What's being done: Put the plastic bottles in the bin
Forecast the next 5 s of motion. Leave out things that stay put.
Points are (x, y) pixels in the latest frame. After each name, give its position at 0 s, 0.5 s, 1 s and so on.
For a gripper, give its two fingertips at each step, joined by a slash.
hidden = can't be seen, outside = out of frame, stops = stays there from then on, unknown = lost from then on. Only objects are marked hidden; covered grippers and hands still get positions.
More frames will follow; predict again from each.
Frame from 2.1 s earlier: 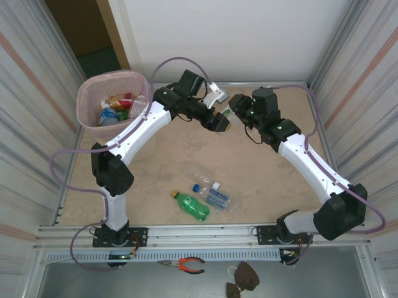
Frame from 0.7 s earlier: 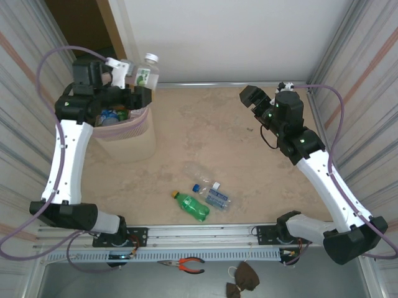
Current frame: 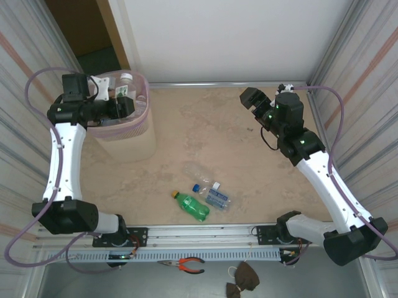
clear bottle with green and white label: (124, 96) (129, 101) (129, 103) (129, 104) (129, 104) (128, 104) (128, 103) stops
clear unlabeled bottle with white cap: (200, 175) (200, 175) (200, 175) (200, 175) (200, 175) (200, 175) (200, 175) (200, 175) (200, 175) (202, 172) (206, 163)
robot's left gripper: (121, 107)/(134, 106) (128, 114)/(141, 111) (124, 114)/(142, 109) (122, 96)/(137, 93) (135, 98)/(141, 97) (130, 96)/(138, 95) (130, 84)/(140, 84) (132, 95)/(141, 95) stops
robot's right gripper: (245, 93)/(258, 106) (247, 93)/(260, 105) (250, 94)/(263, 107) (252, 97)/(265, 109) (252, 103)/(266, 112) (231, 115)/(246, 117) (206, 156)/(219, 145) (195, 176)/(205, 162) (189, 177)/(198, 162) (188, 177)/(196, 162) (194, 171)/(200, 160)

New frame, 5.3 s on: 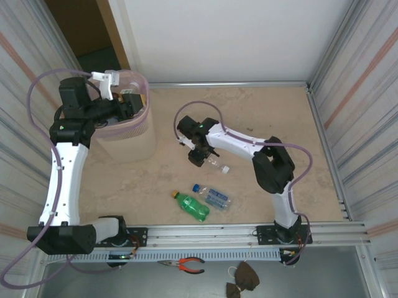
clear unlabeled bottle with white cap: (208, 158) (214, 139) (215, 122) (217, 115) (215, 120) (210, 122) (205, 123) (181, 119) (145, 111) (110, 103) (95, 101)
robot's left gripper: (136, 97)/(145, 98) (156, 98)/(163, 103) (186, 111)/(189, 124) (204, 119)/(205, 134) (212, 124)/(208, 141) (215, 131)/(209, 147) (214, 133)/(208, 147) (177, 106)/(181, 120) (119, 93)/(131, 96) (93, 99)/(106, 99) (90, 101)/(106, 101)
robot's right gripper: (199, 161)/(206, 150) (200, 135)/(210, 126) (206, 117)/(216, 109) (209, 114)/(218, 103) (207, 122)/(213, 109) (202, 131)/(207, 117) (202, 136)/(209, 115) (214, 131)/(226, 108) (209, 129)/(222, 109) stops

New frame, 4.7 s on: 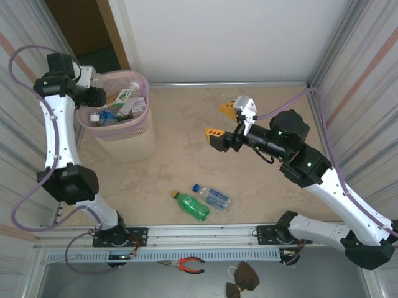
clear bottle with green and white label: (124, 98) (121, 101) (121, 101) (131, 104) stops
clear unlabeled bottle with white cap: (95, 99) (95, 102) (95, 106) (101, 109) (102, 109) (102, 109) (102, 109) hidden hidden hidden hidden
robot's left gripper: (90, 99)/(103, 99) (87, 100)/(106, 100) (86, 91)/(101, 91) (97, 98)/(106, 98) (99, 97)/(109, 97) (113, 102)/(120, 102) (110, 96)/(118, 96) (114, 100)/(122, 100) (116, 103)/(124, 104) (119, 102)/(127, 103) (120, 101)/(127, 102)
robot's right gripper: (206, 128)/(219, 109) (207, 126)/(220, 107) (207, 127)/(220, 108) (207, 127)/(220, 108) (208, 126)/(221, 107) (203, 131)/(216, 116) (207, 138)/(222, 130) (206, 168)/(220, 159) (204, 188)/(215, 178) (193, 189)/(201, 179) (193, 190)/(200, 181)

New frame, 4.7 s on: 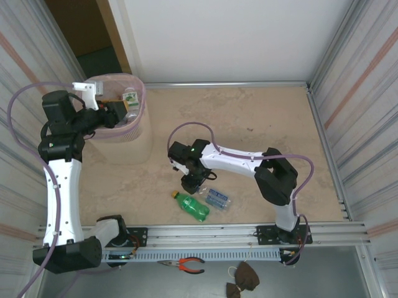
clear bottle with blue cap and label: (213, 197) (214, 197) (216, 197) (218, 194) (218, 183) (222, 161) (222, 143) (222, 134) (224, 131) (220, 126) (174, 106)
robot's left gripper: (120, 102)/(127, 103) (121, 101)/(128, 102) (121, 101)/(128, 102) (121, 101)/(128, 102) (124, 100)/(130, 102) (153, 107)/(158, 111) (196, 122)/(200, 133) (217, 130)/(222, 143) (228, 134)/(233, 142) (225, 132)/(231, 139) (178, 111)/(186, 115)
robot's right gripper: (192, 189)/(199, 180) (195, 188)/(202, 180) (200, 186)/(207, 178) (202, 185)/(207, 180) (203, 172)/(208, 168) (210, 144)/(217, 141) (221, 118)/(227, 117) (223, 109)/(229, 109) (229, 106)/(236, 107) (230, 105)/(245, 106) (237, 104)/(253, 106)

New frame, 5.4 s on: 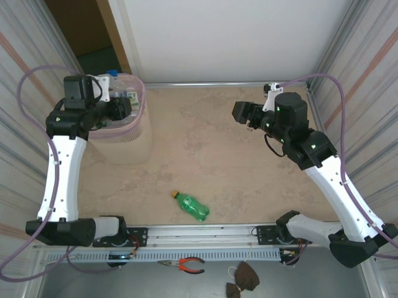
clear bottle with blue cap and label: (112, 96) (85, 102) (88, 109) (93, 114) (97, 117) stops
robot's left gripper: (118, 106)/(129, 105) (81, 106)/(93, 105) (82, 108)/(99, 109) (77, 97)/(94, 98) (95, 104)/(102, 105) (102, 102)/(111, 102) (97, 97)/(108, 98) (97, 97)/(109, 97) (100, 98)/(112, 98) stops
robot's right gripper: (237, 105)/(253, 107) (237, 105)/(253, 107) (236, 107)/(252, 109) (235, 108)/(251, 109) (236, 110)/(252, 112) (233, 112)/(248, 113) (203, 138)/(218, 133) (181, 178)/(193, 168) (172, 192)/(182, 181) (170, 201)/(177, 190) (176, 198)/(179, 192)

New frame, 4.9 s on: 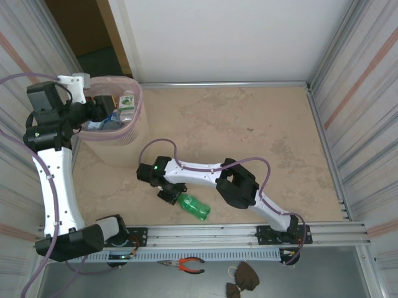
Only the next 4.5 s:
green bottle with orange cap: (193, 206) (192, 192) (197, 166) (202, 140) (205, 130) (206, 129) (206, 129) (178, 106) (124, 89) (93, 87)
robot's left gripper: (102, 99)/(113, 99) (107, 97)/(117, 97) (122, 92)/(131, 95) (165, 103)/(171, 114) (197, 120)/(199, 138) (210, 127)/(211, 143) (210, 129)/(211, 141) (186, 110)/(191, 121) (118, 93)/(131, 100) (79, 92)/(95, 98)
robot's right gripper: (175, 200)/(179, 193) (173, 181)/(178, 176) (188, 141)/(194, 139) (198, 114)/(204, 112) (206, 103)/(211, 101) (207, 102)/(213, 100) (208, 102)/(214, 100) (210, 103)/(225, 98) (217, 101)/(234, 97) (214, 104)/(230, 101)

